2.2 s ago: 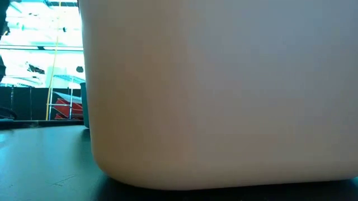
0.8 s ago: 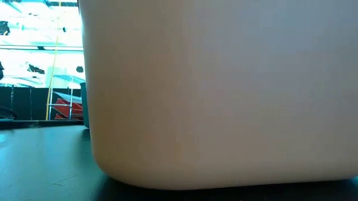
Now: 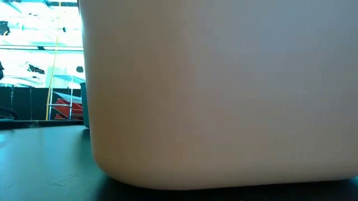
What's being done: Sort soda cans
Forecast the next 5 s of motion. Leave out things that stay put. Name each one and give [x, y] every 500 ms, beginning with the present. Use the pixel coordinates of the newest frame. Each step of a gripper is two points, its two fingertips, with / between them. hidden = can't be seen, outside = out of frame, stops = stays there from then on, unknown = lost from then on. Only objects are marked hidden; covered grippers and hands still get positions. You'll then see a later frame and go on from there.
left gripper: outside outside outside outside outside outside outside [98, 67]/[115, 64] [96, 76]/[113, 73] [92, 91]/[109, 88] [89, 99]/[106, 96]

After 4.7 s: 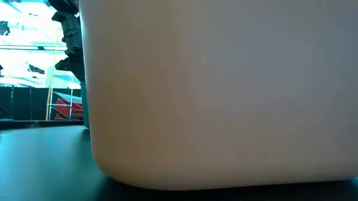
left gripper: [89, 98]/[106, 95] [89, 100]/[105, 96] [89, 100]/[104, 97] [91, 99]/[103, 96] [92, 98]/[101, 96] [93, 96]/[99, 95] [93, 95]/[98, 94] [94, 92]/[100, 91] [98, 74]/[106, 72] outside outside

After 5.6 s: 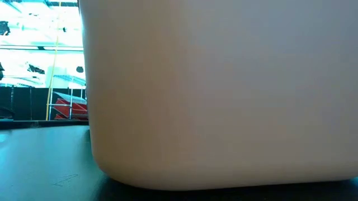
pink plastic basket: [228, 78] [228, 78] [228, 78] [228, 78] [228, 78] [228, 78] [229, 78] [230, 78] [236, 74] [229, 78] [229, 78]

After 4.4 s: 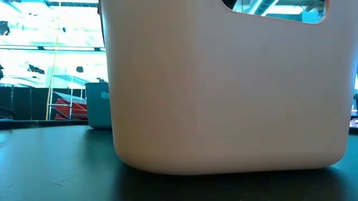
left gripper: outside outside [51, 9]/[53, 8] [27, 25]/[30, 25] outside outside outside [16, 30]/[19, 29] [0, 56]/[2, 54] [0, 65]/[0, 63] [0, 70]/[0, 69]
right gripper: outside outside outside [225, 7]/[228, 8] [225, 9]/[228, 10] [225, 12]/[228, 13] [225, 12]/[228, 13] [225, 11]/[228, 12] [225, 11]/[229, 12] [228, 11]/[231, 12] [232, 12]/[236, 13]

